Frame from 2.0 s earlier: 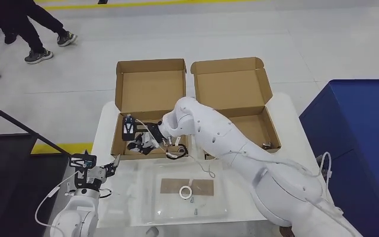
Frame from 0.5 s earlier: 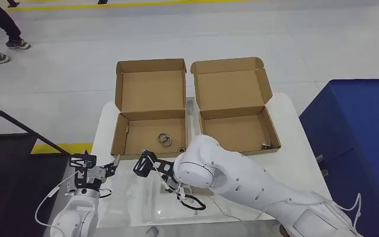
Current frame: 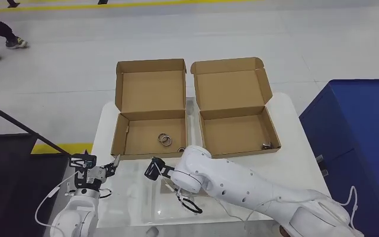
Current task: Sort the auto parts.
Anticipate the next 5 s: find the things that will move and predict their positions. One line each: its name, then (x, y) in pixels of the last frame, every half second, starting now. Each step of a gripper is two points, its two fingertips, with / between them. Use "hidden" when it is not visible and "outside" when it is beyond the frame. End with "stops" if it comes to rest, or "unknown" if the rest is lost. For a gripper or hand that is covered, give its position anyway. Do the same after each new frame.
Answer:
thick silver ring: hidden hidden (186, 193) (186, 193) (185, 193) (183, 192) (178, 190) (172, 189) (176, 187) (175, 191) (186, 192)
small silver bolt: (196, 212) (196, 212) (196, 212) (196, 212) (196, 212) (194, 212) (191, 210) (188, 209) (193, 210) stops
right gripper: (177, 185)/(179, 197) (180, 186)/(183, 198) (181, 186)/(183, 198) (182, 186)/(184, 198) (184, 187)/(185, 198) (182, 187)/(182, 197) (177, 185)/(177, 195) (172, 183)/(172, 193) (176, 180)/(177, 192) (173, 182)/(179, 196) (180, 183)/(192, 198)

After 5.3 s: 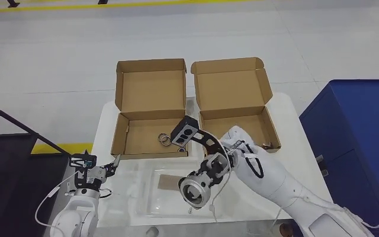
thick silver ring: (194, 192) (181, 190) (168, 187) (191, 198) (172, 184) (174, 180) (163, 203) (158, 191) (166, 185) (178, 226) (170, 210)
right gripper: (185, 182)/(203, 198) (173, 180)/(189, 196) (160, 178)/(176, 194) (179, 188)/(201, 204) (172, 171)/(171, 200) (174, 166)/(174, 198) (154, 193)/(172, 208) (152, 179)/(166, 197) (163, 172)/(170, 191) (168, 215)/(189, 227) (162, 198)/(179, 213)

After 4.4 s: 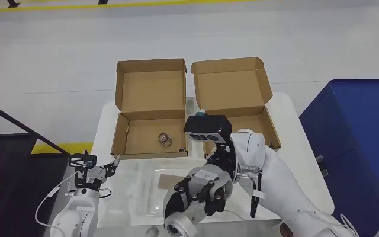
thick silver ring: (180, 229) (172, 213) (163, 197) (158, 157) (155, 121) (155, 126) (155, 132) (154, 136) stops
left gripper: (86, 150)/(120, 155) (86, 150)/(120, 155) (86, 150)/(120, 155) (86, 150)/(120, 155) (86, 150)/(120, 155) (86, 150)/(120, 155) (86, 150)/(120, 155) (86, 150)/(120, 155) (86, 150)/(120, 155) (86, 150)/(120, 155) (94, 153)/(127, 159)
right gripper: (169, 219)/(191, 229) (163, 201)/(181, 216) (157, 184)/(171, 203) (155, 148)/(163, 163) (155, 116)/(157, 126) (155, 121)/(157, 131) (155, 126)/(157, 136) (149, 123)/(146, 131) (146, 123)/(144, 130) (156, 133)/(157, 139) (169, 123)/(167, 150)

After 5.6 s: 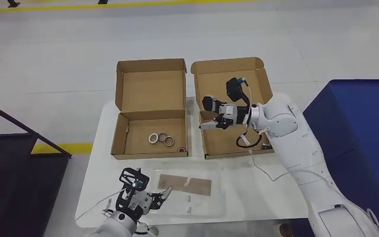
clear plastic tray: (182, 190) (182, 190) (182, 190) (182, 190) (182, 190) (182, 190) (181, 189) (180, 189) (179, 188) (175, 187) (174, 186)
left gripper: (140, 168)/(172, 187) (166, 183)/(196, 197) (175, 185)/(204, 196) (180, 189)/(210, 199) (184, 189)/(214, 198) (182, 191)/(209, 200) (181, 193)/(204, 202) (182, 195)/(200, 201) (183, 195)/(197, 200) (184, 196)/(190, 198) (189, 197)/(193, 199)

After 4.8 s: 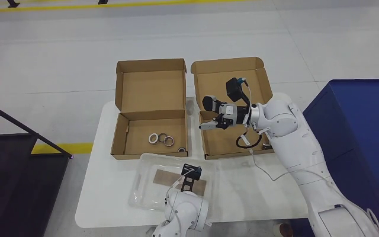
small silver bolt: hidden hidden hidden (217, 210) (217, 210) (217, 210) (217, 210) (217, 210) (217, 210) (213, 207) (205, 208)
left gripper: (184, 197)/(188, 198) (195, 197)/(199, 200) (207, 204)/(210, 207) (215, 209)/(217, 211) (215, 209)/(217, 211) (215, 209)/(217, 211) (215, 209)/(217, 211) (215, 209)/(217, 211) (215, 209)/(217, 211) (212, 206)/(212, 209) (205, 207)/(203, 209)

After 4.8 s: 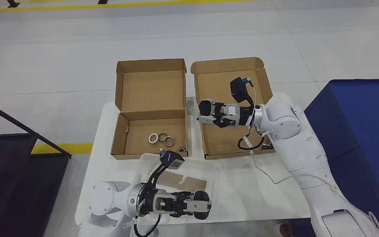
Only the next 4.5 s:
small silver bolt: (210, 206) (198, 211) (184, 194) (170, 182) (163, 189) (157, 196) (154, 205) (196, 209) (213, 203) (190, 199)
left gripper: (209, 204)/(208, 207) (200, 212)/(196, 212) (186, 195)/(181, 193) (173, 183)/(167, 181) (167, 191)/(159, 190) (161, 198)/(152, 198) (163, 203)/(153, 210) (202, 202)/(197, 215) (216, 195)/(215, 209) (196, 196)/(189, 206)
right gripper: (200, 107)/(197, 119) (204, 101)/(200, 127) stops

